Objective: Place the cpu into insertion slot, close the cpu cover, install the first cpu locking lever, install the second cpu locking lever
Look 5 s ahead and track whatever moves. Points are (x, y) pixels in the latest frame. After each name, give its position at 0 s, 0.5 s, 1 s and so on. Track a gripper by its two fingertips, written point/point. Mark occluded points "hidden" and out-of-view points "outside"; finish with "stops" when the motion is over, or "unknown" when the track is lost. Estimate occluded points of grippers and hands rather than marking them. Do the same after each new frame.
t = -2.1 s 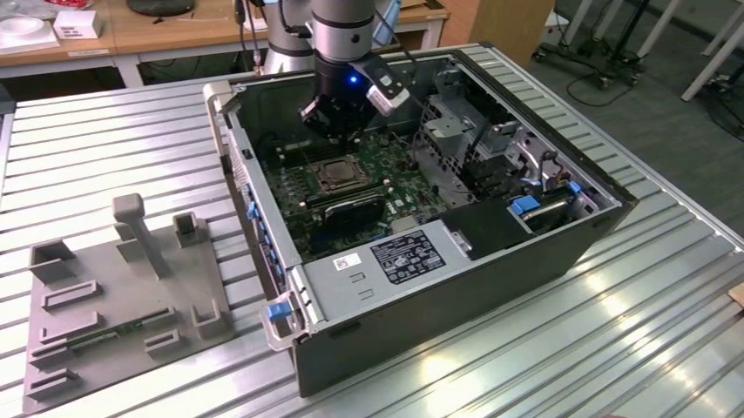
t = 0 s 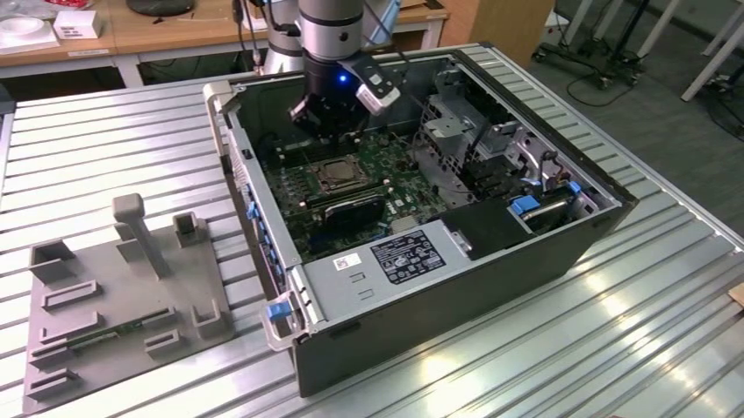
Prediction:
gripper: (334, 157)/(334, 157) (334, 155)/(334, 155) (334, 154)/(334, 155) (330, 156)/(330, 156) (323, 158)/(323, 158) (316, 160)/(315, 160) stops

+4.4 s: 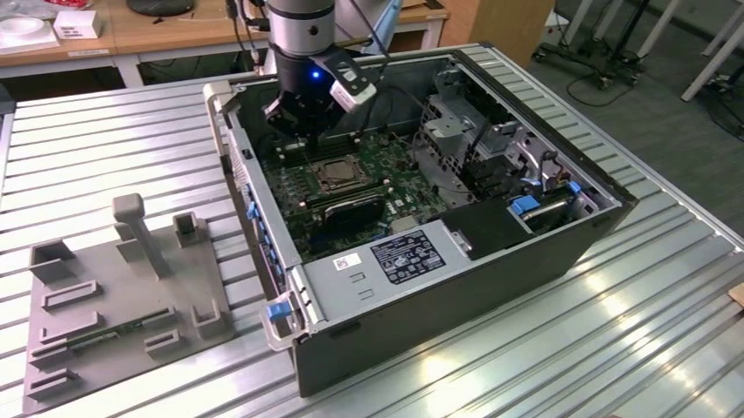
gripper: (315, 157)/(314, 158) (313, 158)/(312, 159) (308, 161)/(308, 161) (306, 162)/(306, 162) (305, 160)/(305, 160) (304, 160)/(304, 160) (303, 160)/(302, 161) stops

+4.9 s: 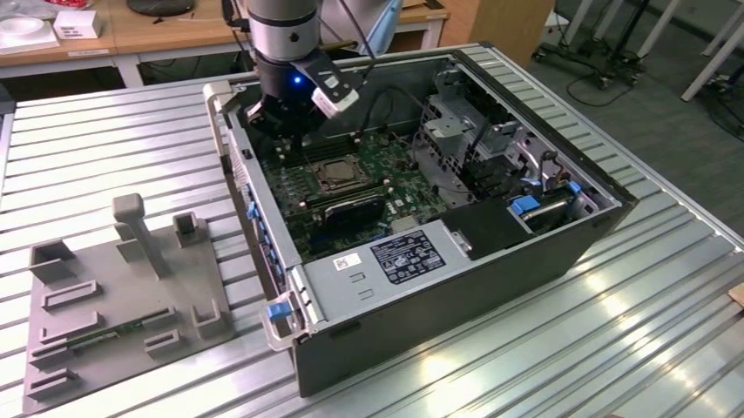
gripper: (300, 158)/(299, 158) (298, 156)/(297, 156) (296, 155)/(295, 155) (293, 152)/(293, 152) (292, 151)/(292, 151) stops

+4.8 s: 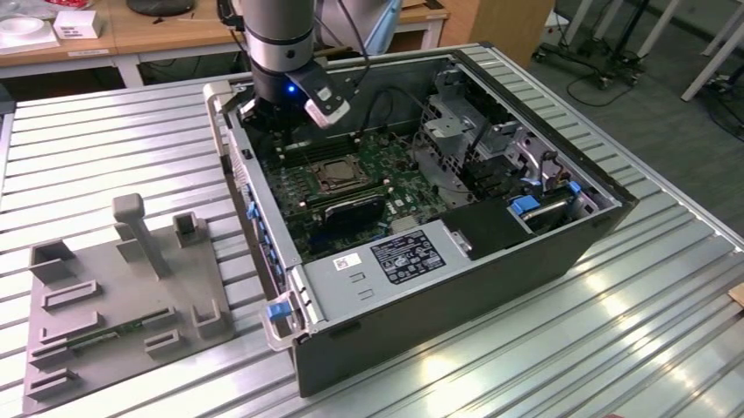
metal cpu locking lever: (302, 150) (304, 149) (306, 148) (310, 147) (317, 147) (328, 150) stops
gripper: (289, 147)/(289, 147) (291, 146)/(291, 146) (296, 145)/(296, 145) (301, 144)/(301, 144) (306, 143)/(306, 143) (308, 142)/(308, 142) (309, 142)/(308, 142) stops

